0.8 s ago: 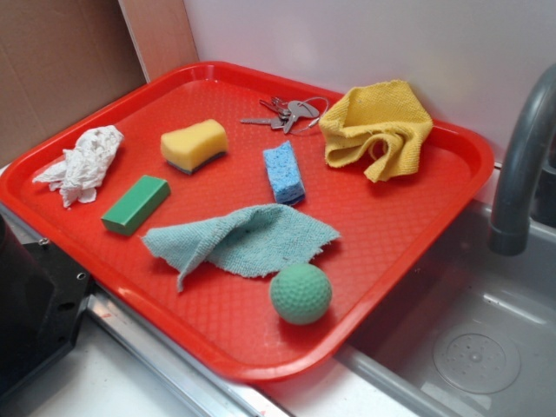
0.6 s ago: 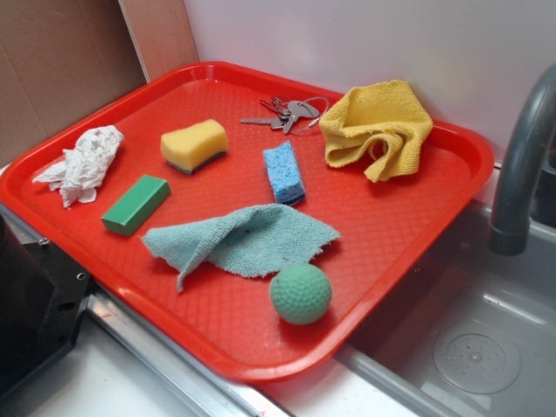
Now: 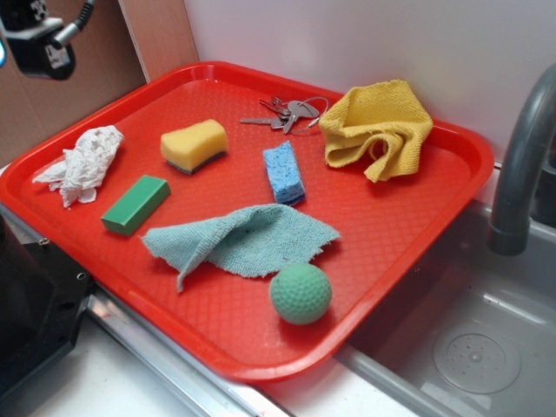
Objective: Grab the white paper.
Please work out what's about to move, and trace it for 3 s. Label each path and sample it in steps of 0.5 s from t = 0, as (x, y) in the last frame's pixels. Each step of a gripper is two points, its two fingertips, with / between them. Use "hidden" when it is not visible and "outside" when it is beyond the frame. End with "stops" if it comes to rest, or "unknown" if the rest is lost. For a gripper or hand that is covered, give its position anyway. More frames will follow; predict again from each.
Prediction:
crumpled white paper: (84, 163) (84, 163) (82, 165) (72, 170) (44, 167) (92, 88) (139, 15)
robot's right gripper: outside/(57, 76) (6, 129)/(72, 119) (42, 165)/(102, 157) (33, 203)/(78, 199) (9, 206)/(25, 211) (92, 89)/(103, 98) (137, 15)/(149, 24)

